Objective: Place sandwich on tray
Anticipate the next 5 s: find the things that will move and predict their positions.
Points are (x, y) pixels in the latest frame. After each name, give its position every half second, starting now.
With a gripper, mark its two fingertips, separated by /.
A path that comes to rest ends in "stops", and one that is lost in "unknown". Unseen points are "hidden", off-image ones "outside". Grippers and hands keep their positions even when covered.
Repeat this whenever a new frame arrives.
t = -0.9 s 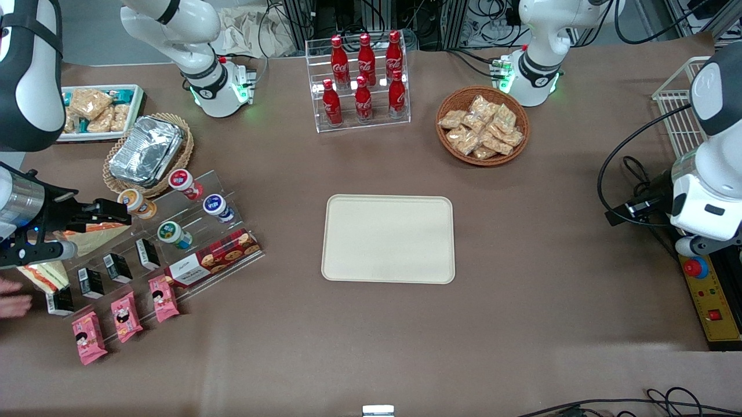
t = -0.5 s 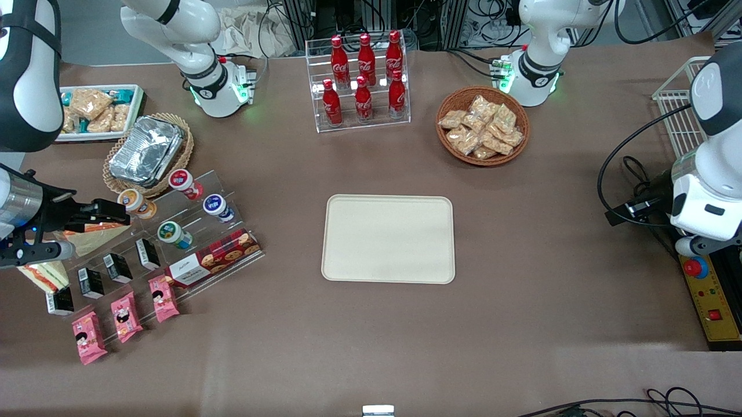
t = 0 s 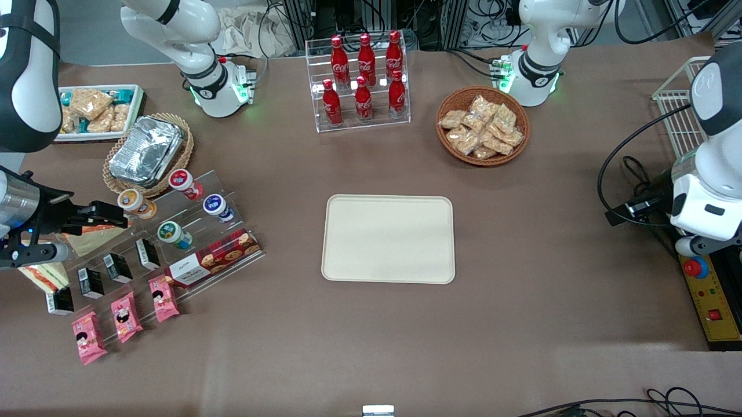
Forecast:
wrapped triangular sandwich: (37, 264) (37, 264) (37, 264) (37, 264) (37, 264) (37, 264) (37, 264) (38, 266) (35, 269) (32, 278) (39, 289)
left gripper: (126, 222)/(123, 211) (108, 225)/(104, 213) (67, 224)/(61, 213) (29, 226)/(21, 214) (25, 238)/(17, 226) (31, 243)/(24, 232) (45, 245)/(38, 235) (48, 248)/(41, 239) (41, 253)/(35, 244) (33, 260)/(31, 249) (34, 268)/(37, 255)

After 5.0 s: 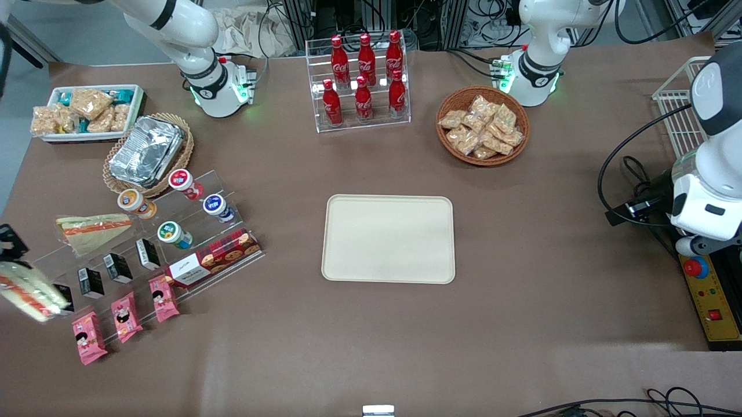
wrapped triangular sandwich: (30, 290) (156, 285) (274, 279) (331, 272) (357, 267) (367, 265) stops
left gripper: (26, 268)/(28, 255) (144, 274)/(149, 262) (257, 278)/(264, 268) (322, 272)/(327, 261) (354, 268)/(360, 258) (365, 268)/(371, 258) (371, 266)/(377, 257) (350, 268)/(355, 251) (265, 251)/(256, 235) (208, 244)/(201, 229) (155, 237)/(150, 224)

